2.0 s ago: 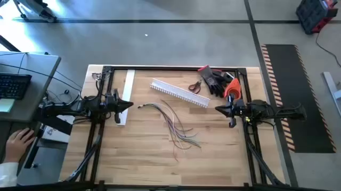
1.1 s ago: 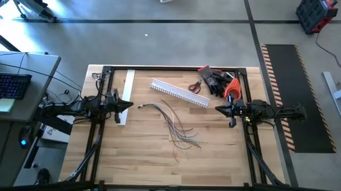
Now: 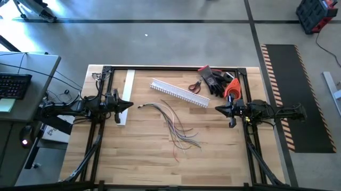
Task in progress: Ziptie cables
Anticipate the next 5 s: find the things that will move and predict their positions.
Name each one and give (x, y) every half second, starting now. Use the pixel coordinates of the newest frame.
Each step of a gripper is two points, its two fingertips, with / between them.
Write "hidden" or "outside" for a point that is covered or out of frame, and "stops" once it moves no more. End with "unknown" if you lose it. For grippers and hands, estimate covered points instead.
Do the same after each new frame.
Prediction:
bundle of coloured cables: (174, 126) (174, 126) (174, 126) (174, 126) (174, 126) (174, 126) (174, 126) (178, 129) (191, 132) (212, 121) (212, 121)
black zip tie: (175, 115) (175, 115) (175, 115) (175, 115) (175, 115) (175, 115) (175, 115) (177, 117) (181, 118) (184, 118) (184, 118)
robot's left gripper: (133, 104)/(133, 104) (133, 103)/(133, 103) (144, 101)/(145, 104) (142, 107)/(144, 113) (138, 103)/(141, 108) (141, 105)/(142, 108) (142, 107)/(143, 108) (158, 103)/(158, 103) (185, 112)/(185, 112) (206, 101)/(206, 101) (205, 108)/(205, 108)

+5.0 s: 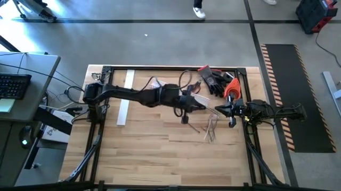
bundle of coloured cables: (212, 121) (216, 126) (204, 120) (200, 120) (201, 124) (199, 125) (194, 123) stops
robot's left gripper: (205, 108)/(205, 108) (209, 115)/(209, 115) (174, 105)/(174, 105) (167, 115)/(167, 115) (183, 117)/(183, 117) (164, 119)/(164, 119) (158, 123)/(158, 123) (158, 125)/(158, 125) (156, 125)/(156, 129) (152, 126)/(152, 130) (155, 130)/(155, 133)
robot's right gripper: (215, 108)/(215, 108) (215, 105)/(215, 105) (215, 105)/(215, 105) (215, 105)/(215, 105) (215, 105)/(215, 105) (215, 105)/(215, 105) (215, 107)/(215, 107) (221, 125)/(221, 125) (208, 136)/(208, 136) (200, 133)/(200, 133) (215, 127)/(215, 127)

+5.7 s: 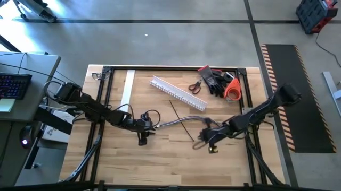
bundle of coloured cables: (191, 123) (191, 123) (191, 123) (191, 123) (191, 123) (192, 122) (193, 122) (193, 122) (191, 127) (189, 131) (188, 134)
black zip tie: (182, 121) (182, 121) (181, 120) (181, 120) (181, 120) (181, 120) (180, 118) (180, 116) (178, 124) (175, 131) (173, 134)
robot's left gripper: (155, 131)/(155, 134) (156, 131)/(156, 133) (157, 131)/(157, 133) (158, 131)/(158, 133) (158, 131)/(158, 133) (160, 131)/(160, 133) (165, 128)/(164, 131) (165, 124)/(165, 128) (164, 126)/(164, 131) (160, 137)/(160, 137) (154, 149)/(154, 150)
robot's right gripper: (198, 138)/(197, 138) (193, 139)/(190, 136) (185, 138)/(184, 137) (184, 140)/(182, 139) (182, 142)/(179, 139) (177, 138)/(177, 138) (175, 133)/(175, 133) (176, 127)/(176, 127) (176, 131)/(176, 131) (174, 144)/(174, 144) (175, 155)/(175, 155)

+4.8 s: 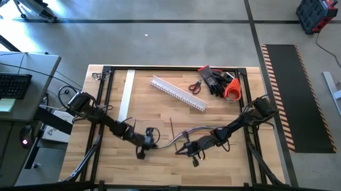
black zip tie: (174, 136) (172, 132) (170, 127) (170, 127) (170, 127) (170, 127) (170, 126) (170, 126) (170, 126) (170, 126) (170, 129)
robot's left gripper: (155, 149)/(155, 150) (153, 142)/(152, 146) (163, 141)/(163, 146) (175, 141)/(176, 144) (174, 142)/(174, 142) (175, 142)/(175, 142) (175, 142)/(175, 143) (174, 145)/(174, 145) stops
robot's right gripper: (175, 154)/(175, 154) (172, 148)/(172, 148) (168, 144)/(168, 144) (168, 144)/(168, 144) (170, 145)/(170, 143) (174, 145)/(173, 142) (172, 141)/(172, 141) (171, 132)/(171, 132) (171, 115)/(173, 110) (169, 117)/(171, 112) (168, 115)/(168, 115)

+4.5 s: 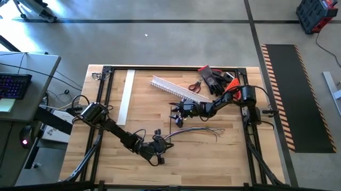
black zip tie: (170, 126) (170, 129) (173, 131) (177, 133) (178, 136) (180, 138) (181, 138) (181, 137) (179, 133) stops
robot's left gripper: (174, 145)/(174, 145) (173, 144)/(173, 144) (175, 141)/(175, 141) (180, 137)/(180, 137) (179, 138)/(179, 138) (166, 143)/(165, 148) (182, 149)/(180, 154) (186, 148)/(182, 152) (187, 147)/(187, 147) (182, 141)/(182, 141) (179, 138)/(179, 138)
robot's right gripper: (169, 117)/(171, 112) (168, 115)/(168, 115) (171, 117)/(171, 117) (178, 121)/(178, 121) (182, 119)/(182, 118) (181, 120)/(181, 120) (180, 119)/(180, 119) (180, 119)/(180, 119) (180, 119)/(180, 119) (178, 121)/(178, 121) (177, 125)/(177, 125)

